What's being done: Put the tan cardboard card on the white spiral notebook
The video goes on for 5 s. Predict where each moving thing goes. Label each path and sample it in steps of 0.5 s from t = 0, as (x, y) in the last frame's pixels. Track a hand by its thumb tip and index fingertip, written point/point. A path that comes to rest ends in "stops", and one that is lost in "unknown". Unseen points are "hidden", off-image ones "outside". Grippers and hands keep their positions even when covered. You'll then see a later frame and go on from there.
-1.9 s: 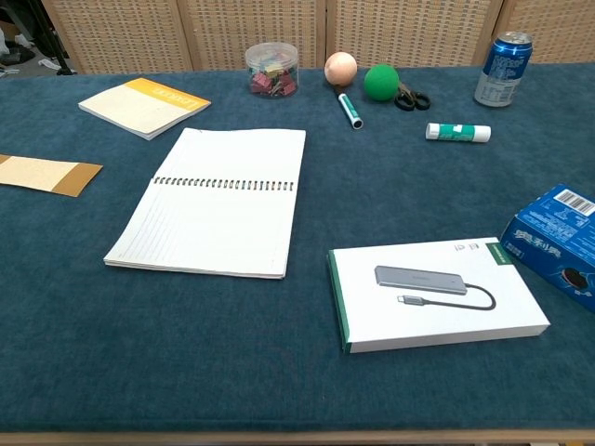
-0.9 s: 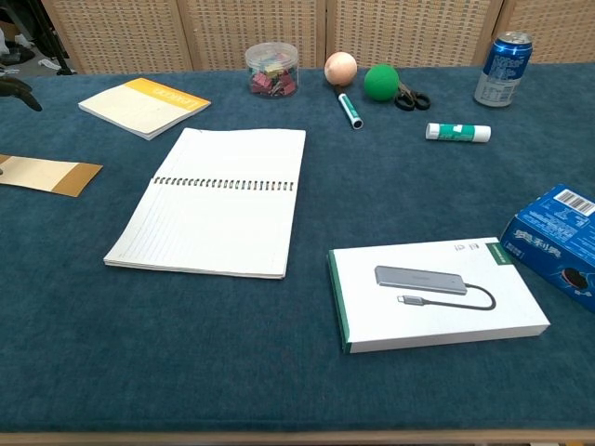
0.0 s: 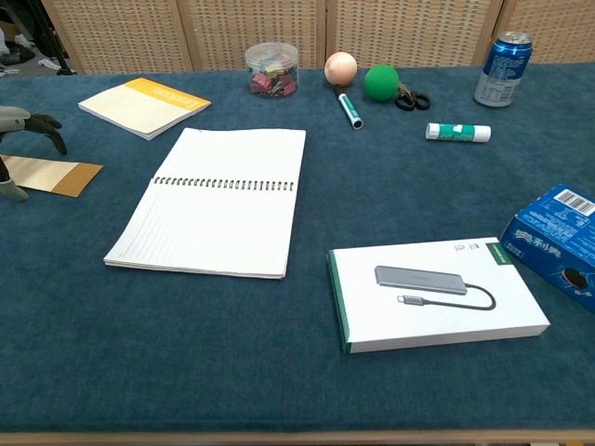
tan cardboard card with tassel: (28, 173) (28, 173) (23, 169) (80, 161) (163, 168) (206, 188) (213, 195) (215, 199) (220, 207) stops
five-fingered robot hand: (26, 198)/(65, 153) (27, 199)/(65, 156) (26, 190)/(54, 158) (82, 182)/(109, 147) (165, 190)/(187, 152) (214, 212)/(230, 171) (224, 220)/(235, 179) (227, 223)/(234, 183) (233, 231)/(241, 190) (238, 230)/(247, 180) (245, 229)/(251, 150)

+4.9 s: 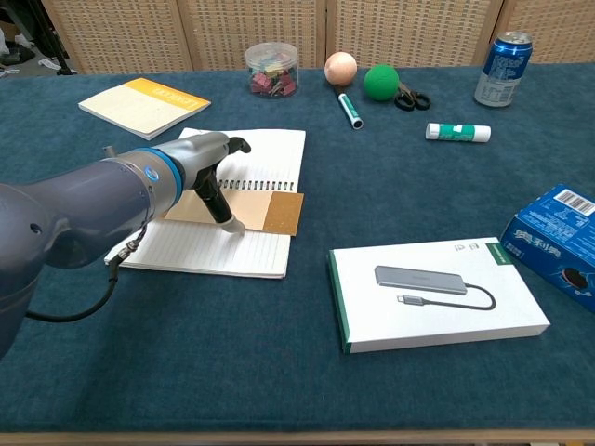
five-fingered robot hand: (243, 230)/(248, 151) (255, 228)/(263, 146) (238, 251)/(281, 156) (195, 298)/(266, 201) (200, 332)/(276, 237) (224, 328)/(295, 234) (233, 318)/(300, 225) (240, 287)/(301, 189) (262, 256)/(310, 164) (269, 258)/(313, 172) (266, 264)/(311, 179)

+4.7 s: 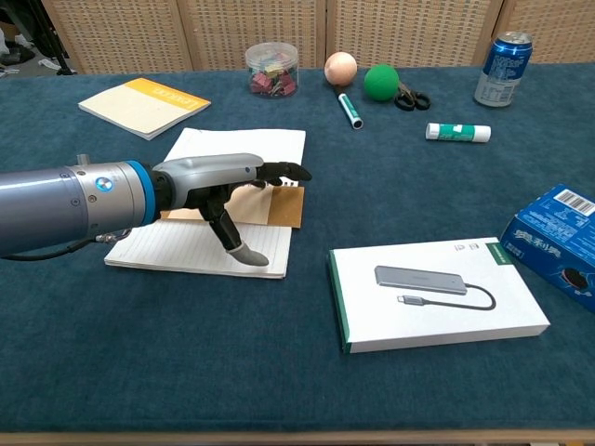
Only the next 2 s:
five-fingered robot hand: (267, 263)/(311, 177) (266, 265)/(311, 179) (256, 254)/(303, 161) (148, 220)/(185, 104) (7, 196)/(26, 63)

